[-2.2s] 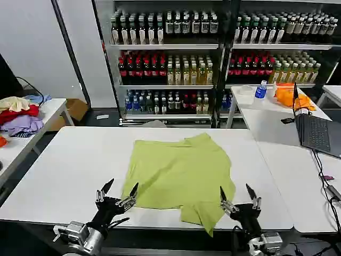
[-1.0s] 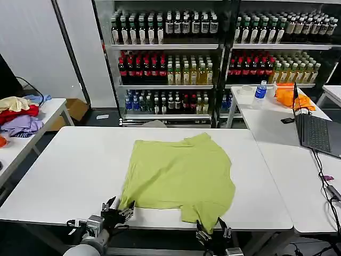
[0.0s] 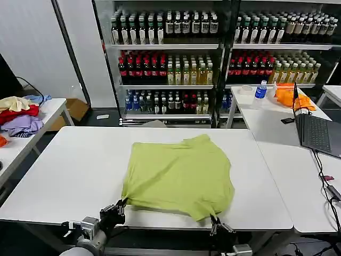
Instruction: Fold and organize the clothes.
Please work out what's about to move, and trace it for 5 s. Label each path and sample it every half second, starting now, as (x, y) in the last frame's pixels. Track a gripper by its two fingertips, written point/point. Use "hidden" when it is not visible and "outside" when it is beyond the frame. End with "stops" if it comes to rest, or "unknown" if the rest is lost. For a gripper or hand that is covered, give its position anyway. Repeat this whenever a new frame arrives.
green T-shirt: (179, 176) (179, 169) (179, 167) (180, 164) (180, 164) (180, 164) (180, 164) (179, 164) (180, 166) (179, 176) (177, 185)
robot's left gripper: (126, 198)/(127, 198) (126, 191)/(127, 191) (129, 183)/(129, 183) (133, 173)/(134, 173) (131, 167)/(144, 171) (129, 164)/(145, 167) (124, 173)/(141, 176) (130, 178)/(131, 179) (131, 181)/(132, 181) (129, 188)/(130, 188) (115, 201)/(134, 203)
robot's right gripper: (213, 210)/(213, 210) (222, 190)/(222, 190) (220, 174)/(220, 174) (218, 171)/(218, 171) (208, 174)/(225, 169) (212, 176)/(230, 172) (219, 184)/(237, 182) (224, 184)/(224, 184) (226, 186)/(226, 186) (230, 194)/(230, 194) (218, 202)/(237, 197)

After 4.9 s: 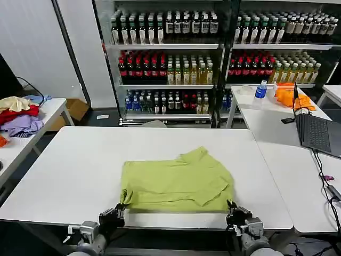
green T-shirt: (177, 185) (176, 186) (176, 186) (176, 186) (174, 185) (172, 183) (173, 182) (175, 181) (177, 187) (178, 191) (178, 192)
robot's left gripper: (117, 199)/(135, 201) (103, 196)/(123, 198) (101, 174)/(120, 175) (114, 159)/(131, 160) (126, 160)/(132, 160) (132, 163)/(132, 163) (133, 163)/(133, 163) (132, 159)/(132, 159) (133, 169)/(133, 169) (133, 179)/(133, 179) (132, 180)/(132, 180)
robot's right gripper: (219, 203)/(237, 199) (219, 188)/(238, 184) (209, 163)/(226, 159) (203, 148)/(219, 146) (201, 150)/(208, 150) (203, 152)/(203, 152) (205, 151)/(205, 151) (211, 147)/(211, 147) (217, 158)/(217, 158) (220, 171)/(220, 171) (220, 177)/(220, 177)

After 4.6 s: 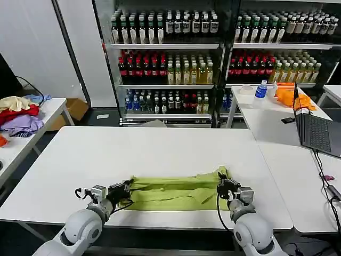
green T-shirt: (178, 192) (178, 192) (178, 193) (178, 193) (179, 193) (176, 192) (165, 190) (154, 188) (151, 187) (159, 188) (159, 189)
robot's left gripper: (133, 179)/(133, 179) (132, 181)/(133, 181) (124, 179)/(140, 183) (122, 181)/(139, 183) (133, 188)/(133, 188) (133, 189)/(134, 189) (106, 177)/(106, 176) (93, 164)/(93, 164) (129, 165)/(130, 165) (155, 169)/(156, 169) (161, 175)/(175, 172)
robot's right gripper: (219, 173)/(219, 173) (220, 178)/(220, 178) (211, 183)/(229, 181) (217, 186)/(235, 184) (218, 186)/(237, 184) (220, 185)/(239, 184) (221, 183)/(240, 181) (219, 183)/(238, 182) stops

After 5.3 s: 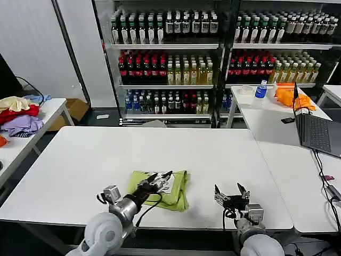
green T-shirt: (159, 190) (159, 190) (159, 190) (159, 190) (138, 183) (112, 174) (86, 166) (116, 167) (145, 168) (168, 169) (168, 169)
robot's left gripper: (160, 173)/(174, 171) (132, 173)/(147, 170) (132, 182)/(146, 179) (139, 180)/(140, 180) (140, 182)/(140, 181) (116, 167)/(116, 167) (77, 146)/(77, 146) (129, 162)/(129, 162) (172, 163)/(179, 166) (191, 148)/(208, 153) (173, 137)/(191, 140)
robot's right gripper: (216, 184)/(235, 183) (217, 184)/(236, 183) (220, 185)/(239, 184) (221, 186)/(240, 185) (222, 187)/(241, 186) (223, 184)/(242, 183) (221, 181)/(240, 180) (227, 185)/(247, 185) (232, 187)/(252, 188) (234, 187)/(255, 186) (228, 179)/(249, 177)

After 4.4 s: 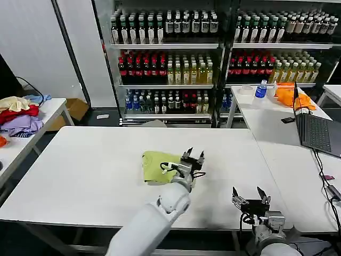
green T-shirt: (168, 169) (168, 169) (168, 169) (169, 169) (172, 168) (174, 167) (178, 166) (182, 165) stops
robot's left gripper: (186, 151)/(202, 157) (184, 138)/(202, 141) (127, 142)/(145, 142) (100, 149)/(119, 148) (94, 150)/(114, 148) (92, 150)/(113, 148) (94, 151)/(115, 149) (96, 151)/(116, 149) (99, 150)/(119, 149) (107, 151)/(126, 151) (109, 153)/(129, 153)
robot's right gripper: (235, 187)/(255, 187) (232, 180)/(253, 179) (201, 168)/(218, 168) (182, 159)/(194, 161) (189, 162)/(189, 162) (197, 159)/(197, 159) (214, 151)/(214, 151) (215, 146)/(230, 146) (214, 143)/(231, 140) (221, 155)/(241, 152) (226, 162)/(246, 160)

